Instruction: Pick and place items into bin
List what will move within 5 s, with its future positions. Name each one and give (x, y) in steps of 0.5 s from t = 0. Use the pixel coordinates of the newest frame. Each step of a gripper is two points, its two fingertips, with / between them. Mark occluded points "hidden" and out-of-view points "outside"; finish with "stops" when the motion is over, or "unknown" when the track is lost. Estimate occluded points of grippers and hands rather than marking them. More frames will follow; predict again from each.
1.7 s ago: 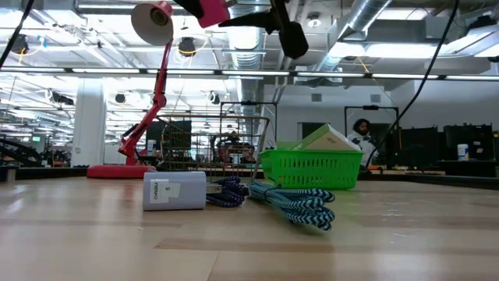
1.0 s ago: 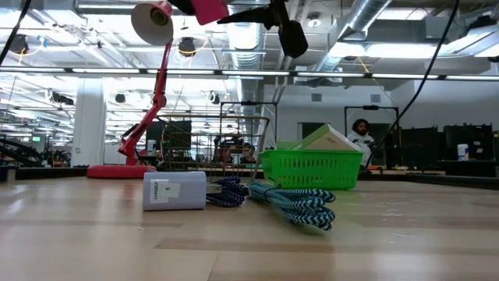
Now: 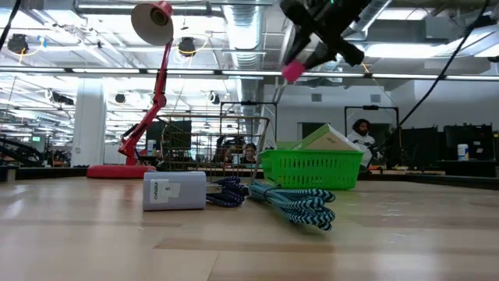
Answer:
pink charger plug: (293, 70) (304, 118) hidden hidden hidden hidden hidden hidden hidden hidden hidden
robot's left gripper: outside outside outside outside (195, 53)/(201, 47) (180, 116)/(185, 111) (165, 116)/(170, 98) (163, 117)/(170, 97) (165, 141)/(176, 126) (166, 157)/(174, 148) (165, 186)/(169, 187)
robot's right gripper: (286, 66)/(297, 72) (296, 117)/(304, 121) (292, 123)/(300, 126) (290, 104)/(297, 109) (308, 46)/(312, 54) (326, 2)/(331, 18) (359, 1)/(365, 24) (389, 18)/(386, 33) (405, 17)/(395, 30) (409, 34)/(398, 45) (407, 38)/(397, 48)

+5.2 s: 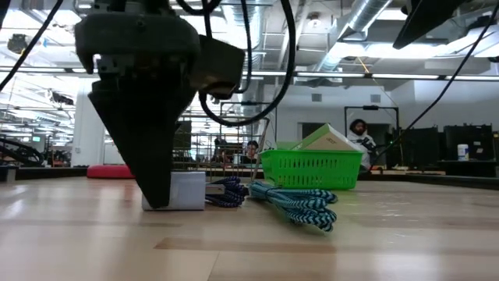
lavender charger plug: (175, 191) (179, 191) (201, 122) (227, 37) hidden hidden hidden hidden hidden hidden (301, 76)
robot's left gripper: (157, 208)/(158, 214) (161, 206)/(162, 212) (179, 174)/(180, 172) (205, 53)/(210, 49) outside outside outside outside outside outside outside
robot's right gripper: (407, 38)/(397, 48) (407, 37)/(397, 48) (403, 33)/(395, 46) (388, 3)/(385, 27) outside outside outside outside outside outside (286, 39)/(295, 49)

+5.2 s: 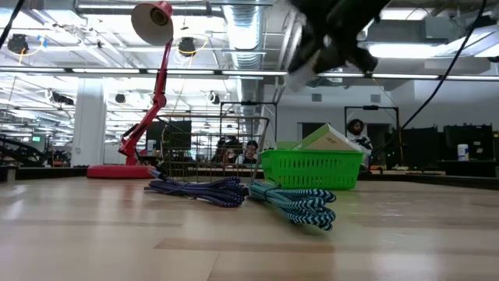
lavender charger plug: (301, 76) (307, 110) (295, 127) hidden hidden hidden hidden hidden hidden hidden hidden
purple braided cable: (200, 190) (200, 190) (200, 190) (200, 190) (200, 190) (200, 190) (200, 190) (200, 190) (200, 190) (200, 190) (200, 164)
robot's left gripper: outside outside outside outside outside (142, 0)/outside (118, 18)/outside (131, 93)/(93, 91) (179, 138)/(147, 143) (174, 191)/(142, 203) (164, 196)/(163, 196)
robot's right gripper: (291, 72)/(299, 78) (301, 110)/(307, 114) (287, 122)/(292, 126) (278, 124)/(293, 133) (269, 75)/(283, 91) (244, 38)/(271, 65) (236, 52)/(275, 89) (304, 57)/(342, 82) (341, 49)/(374, 66) (351, 53)/(383, 67) (351, 53)/(382, 67)

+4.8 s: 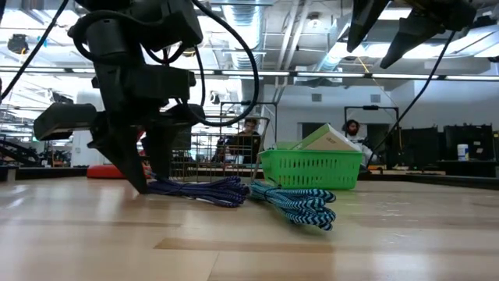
purple braided cable: (200, 190) (198, 123) (196, 56) (198, 93) (199, 167) stops
teal braided cable: (296, 205) (304, 203) (313, 202) (313, 202) (313, 202) (313, 202) (313, 202) (313, 202) (312, 194) (300, 139) (258, 57)
robot's left gripper: (168, 194)/(152, 201) (162, 167)/(162, 167) (171, 74)/(171, 74) (180, 88)/(181, 88) (184, 83)/(189, 82) (212, 36)/(210, 34) (220, 55)/(213, 57) (181, 69)/(171, 68) (151, 54)/(138, 50) (132, 4)/outside outside
robot's right gripper: (351, 53)/(382, 67) (352, 54)/(383, 67) (350, 55)/(381, 67) (346, 60)/(376, 70) (346, 60)/(376, 70) (353, 51)/(386, 65) (353, 48)/(395, 73) (277, 126)/(334, 153) (268, 208)/(326, 220) (276, 145)/(280, 147) (253, 54)/(254, 55)

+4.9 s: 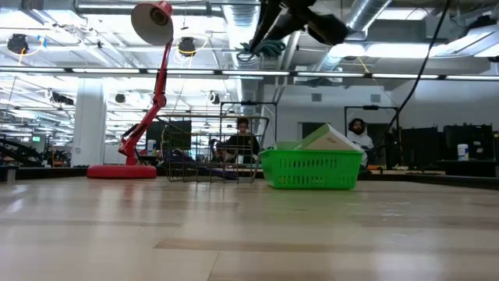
teal braided cable: (261, 51) (244, 81) (229, 109) (222, 133) (215, 156) (211, 170) stops
robot's left gripper: outside outside outside outside outside outside (105, 3)/outside (119, 39)/(110, 22) (121, 61)/(114, 45) stops
robot's right gripper: (254, 56)/(255, 56) (246, 84)/(247, 85) (224, 100)/(229, 105) (208, 67)/(216, 79) outside outside outside outside outside/(438, 10) (466, 16)/(437, 41) (466, 16)/(437, 41)

